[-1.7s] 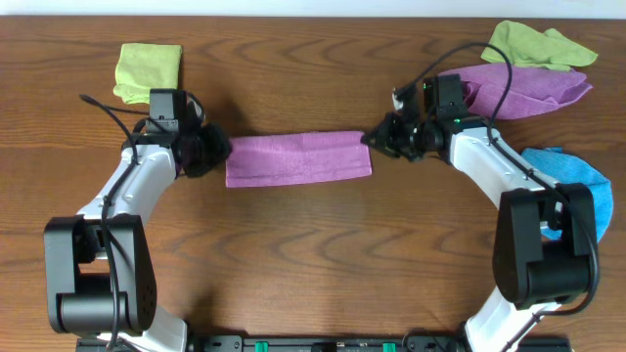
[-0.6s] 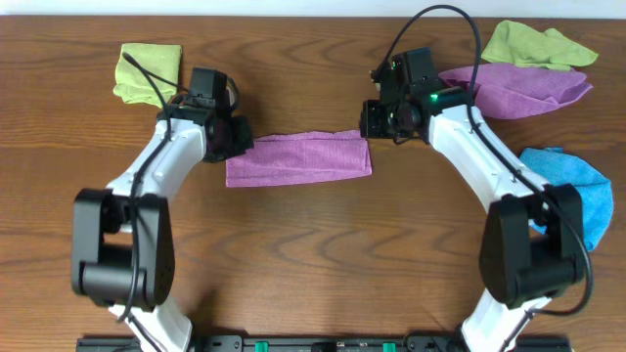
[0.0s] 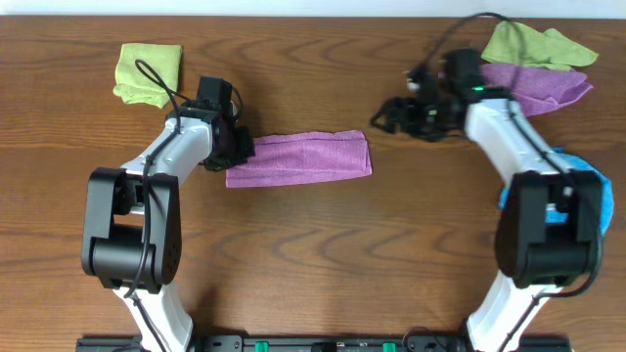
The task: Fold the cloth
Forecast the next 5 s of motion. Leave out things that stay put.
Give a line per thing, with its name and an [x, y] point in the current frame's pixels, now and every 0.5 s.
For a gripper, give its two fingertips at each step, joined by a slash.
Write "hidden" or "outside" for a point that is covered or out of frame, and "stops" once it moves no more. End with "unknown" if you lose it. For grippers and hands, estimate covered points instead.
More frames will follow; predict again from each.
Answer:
purple cloth: [298, 159] [313, 155] [327, 151] [341, 147] [355, 142] [343, 145] [327, 150] [314, 153] [312, 153] [308, 155] [304, 156]
robot's left gripper: [244, 158]/[245, 157] [247, 157]/[247, 157] [247, 158]/[247, 157] [212, 119]/[213, 119] [199, 123]/[200, 122] [199, 126]/[200, 126] [199, 126]/[200, 126] [228, 150]/[229, 150] [269, 160]/[269, 160] [274, 165]/[275, 164] [272, 170]/[272, 170]
robot's right gripper: [373, 121]/[400, 129] [357, 144]/[379, 153] [351, 160]/[353, 161] [403, 134]/[403, 134] [366, 126]/[366, 126] [342, 145]/[342, 145] [333, 135]/[333, 135] [324, 137]/[324, 137] [318, 141]/[318, 141] [315, 146]/[315, 146] [309, 151]/[309, 151]

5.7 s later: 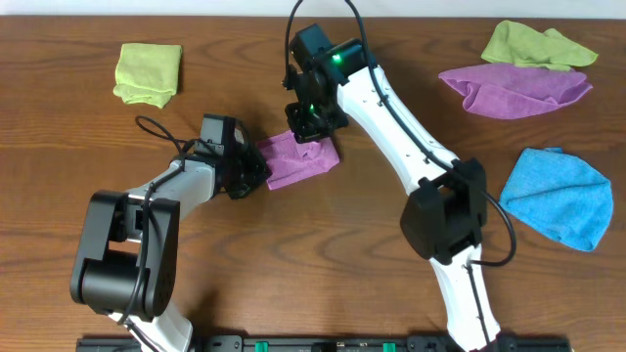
robot's left gripper: [269, 174]/[270, 173] [270, 173]/[270, 172] [249, 137]/[249, 136] [221, 149]/[221, 148] [208, 162]/[210, 159] [224, 174]/[232, 168] [249, 176]/[260, 164] [254, 173]/[265, 160] [253, 173]/[265, 160] [249, 177]/[271, 153] [251, 185]/[274, 158]
robot's right gripper: [300, 140]/[300, 140] [288, 151]/[288, 151] [290, 145]/[290, 145] [291, 150]/[291, 150] [259, 173]/[273, 165] [314, 128]/[314, 128] [309, 151]/[309, 151] [295, 160]/[295, 160] [284, 164]/[284, 164] [310, 121]/[310, 121] [337, 130]/[337, 130]

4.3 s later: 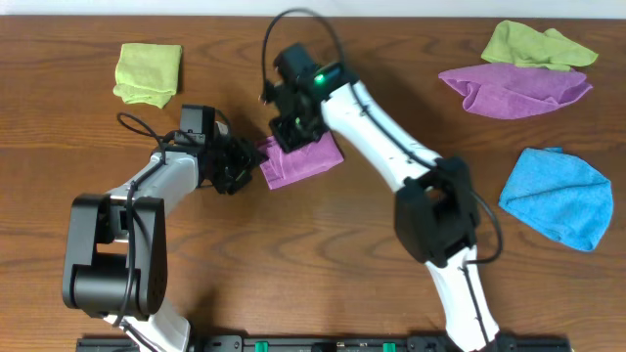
purple cloth: [299, 156] [300, 154] [301, 153] [302, 153] [292, 159] [247, 112] [196, 57] [153, 19] [133, 29] [148, 45] [151, 48]
robot's left gripper: [251, 176]/[267, 158] [251, 177]/[275, 149] [248, 187]/[269, 160] [261, 173]/[287, 150] [258, 177]/[288, 161] [265, 173]/[266, 172] [226, 60]/[226, 59] [126, 32]/[126, 31] [130, 39]/[130, 39] [143, 55]/[144, 54] [146, 58]/[146, 58]
robot's right gripper: [284, 142]/[284, 142] [339, 121]/[339, 121] [337, 129]/[337, 129] [333, 138]/[333, 138] [313, 148]/[313, 148] [317, 154]/[317, 154] [349, 127]/[349, 127] [349, 130]/[349, 130] [351, 135]/[351, 135] [350, 134]/[350, 134] [344, 137]/[344, 137]

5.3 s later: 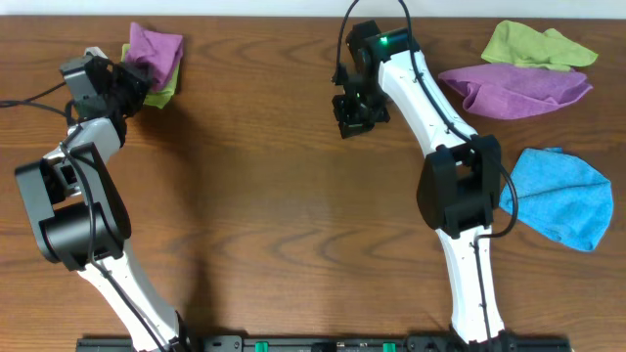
robot's left gripper: [145, 75]/[150, 64] [142, 96]/[152, 62] [107, 99]/[120, 60] [138, 79]/[142, 75] [133, 113]/[157, 100] [139, 172]/[172, 167] [135, 229]/[191, 222] [139, 240]/[193, 230] [135, 225]/[192, 223] [150, 218]/[200, 213] [151, 222]/[199, 216]
robot's right gripper: [343, 135]/[343, 135] [344, 137]/[344, 137] [345, 139]/[345, 139] [342, 123]/[342, 123] [361, 99]/[398, 94] [440, 142]/[484, 130] [464, 235]/[533, 212] [464, 254]/[532, 231] stops

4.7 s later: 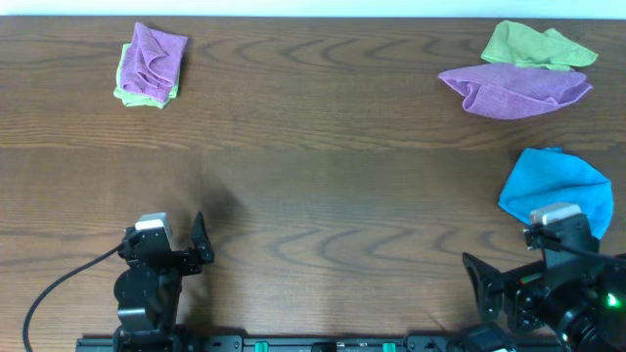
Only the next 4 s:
robot's right gripper: [464, 256]/[531, 233] [464, 256]/[531, 233] [464, 256]/[531, 233] [480, 225]/[555, 208] [451, 244]/[512, 231] [433, 248]/[486, 236] [423, 257]/[472, 245] stops

